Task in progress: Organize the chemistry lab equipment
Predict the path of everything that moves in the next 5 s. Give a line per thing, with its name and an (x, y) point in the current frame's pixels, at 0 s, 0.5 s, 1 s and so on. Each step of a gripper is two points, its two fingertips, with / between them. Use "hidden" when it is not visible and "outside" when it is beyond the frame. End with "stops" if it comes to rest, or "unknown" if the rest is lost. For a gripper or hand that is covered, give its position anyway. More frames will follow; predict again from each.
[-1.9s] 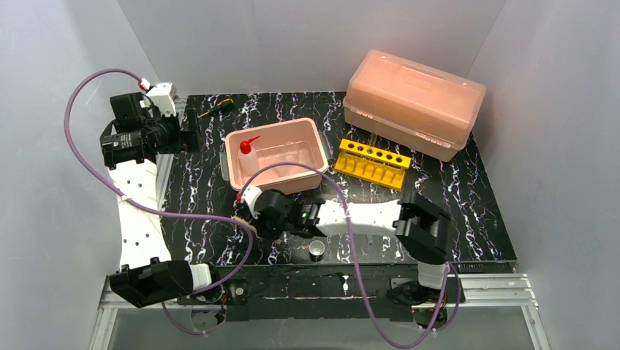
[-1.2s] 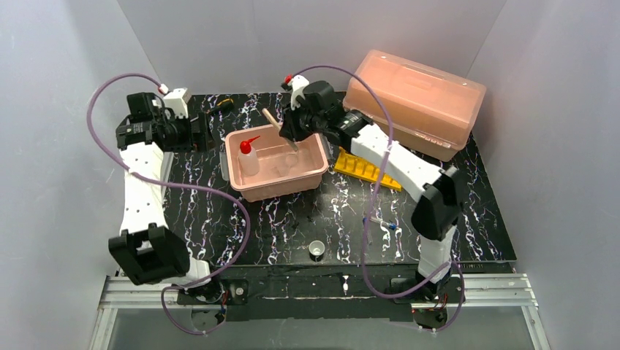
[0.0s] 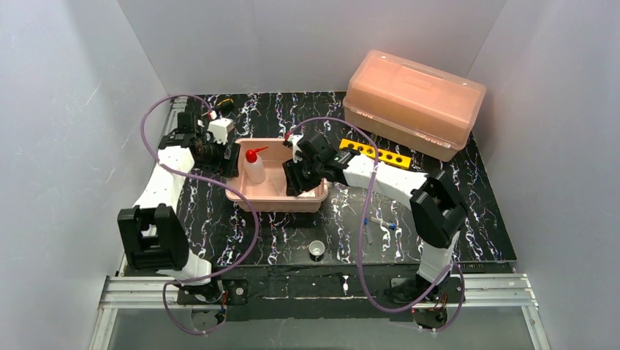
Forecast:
small white cup: (316, 249) (316, 249) (316, 249) (316, 249) (317, 250) (318, 250) (318, 249) (320, 246) (280, 179) (270, 189) (264, 190)
robot's left gripper: (218, 167)/(238, 174) (209, 160)/(234, 170) (192, 148)/(222, 160) (188, 158)/(219, 170) (188, 159)/(218, 171) (187, 162)/(217, 174) (187, 163)/(217, 176) (187, 163)/(217, 176) (187, 163)/(217, 176) stops
robot's right gripper: (287, 193)/(298, 188) (290, 169)/(304, 161) (329, 243)/(342, 234) (320, 246)/(332, 239) (321, 246)/(326, 244) (321, 238)/(323, 237) (321, 245)/(329, 240) (325, 242)/(326, 242) (285, 175)/(286, 174) (275, 186)/(276, 185) (266, 184)/(280, 176)

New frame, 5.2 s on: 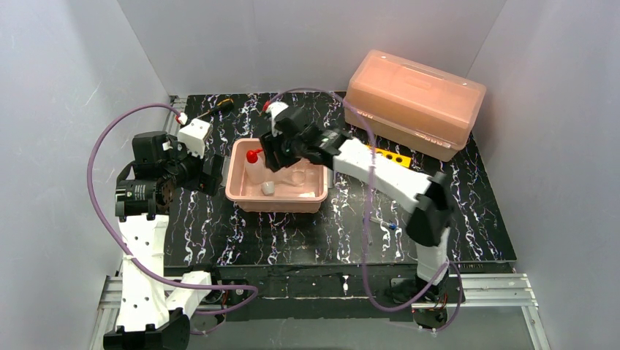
blue-capped test tube: (367, 230) (367, 230) (367, 230) (367, 230) (354, 198) (326, 179) (309, 179) (313, 186) (307, 186) stops
robot's right gripper: (267, 163)/(282, 155) (349, 201)/(367, 197) (362, 227)/(378, 226) (360, 231)/(370, 230) (357, 215)/(360, 215) (316, 158)/(318, 157) (304, 175)/(314, 173) (339, 162)/(356, 159) (366, 207)/(388, 207) (365, 214)/(385, 216) (366, 220)/(385, 223)

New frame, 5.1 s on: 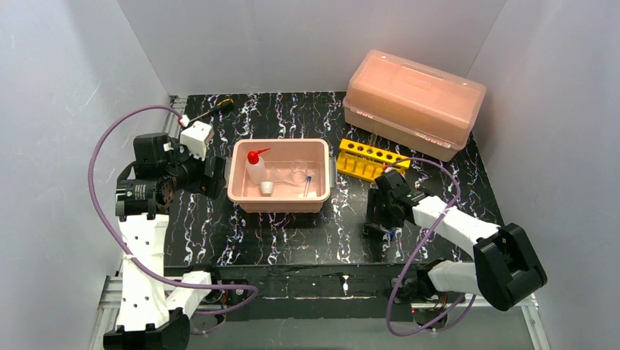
wash bottle with red nozzle: (256, 167) (256, 167) (256, 167) (256, 167) (256, 167) (256, 167) (256, 167) (256, 167) (268, 172) (268, 176) (266, 185)
small white cup: (266, 189) (266, 189) (266, 189) (266, 189) (266, 189) (266, 189) (266, 189) (266, 189) (274, 189) (278, 190) (281, 191)
blue-capped test tube: (383, 229) (384, 226) (383, 229) (383, 230) (382, 232) (377, 230) (347, 181) (309, 177) (308, 194) stops
small white piece: (311, 194) (311, 194) (311, 194) (311, 194) (311, 194) (311, 194) (311, 194) (304, 195) (298, 193) stops
robot's left gripper: (196, 167)/(225, 180) (197, 167)/(225, 180) (196, 167)/(224, 181) (195, 168)/(224, 182) (194, 168)/(223, 183) (194, 168)/(223, 183) (195, 168)/(224, 182) (196, 169)/(224, 183) (201, 172)/(229, 183) (211, 175)/(237, 183) (215, 163)/(240, 167)
robot's right gripper: (367, 220)/(386, 223) (372, 221)/(392, 224) (371, 223)/(390, 223) (370, 226)/(387, 226) (374, 226)/(383, 226) (376, 226)/(379, 226) (351, 169)/(355, 169) (305, 168)/(311, 167) (307, 160)/(333, 155) (402, 156)/(434, 161) (430, 172)/(456, 185)

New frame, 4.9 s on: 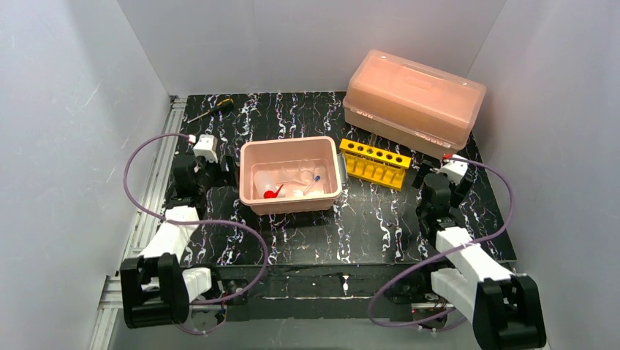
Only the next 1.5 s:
robot's right gripper: (430, 173)/(457, 185) (425, 167)/(451, 177) (418, 168)/(444, 176) (418, 168)/(444, 176)

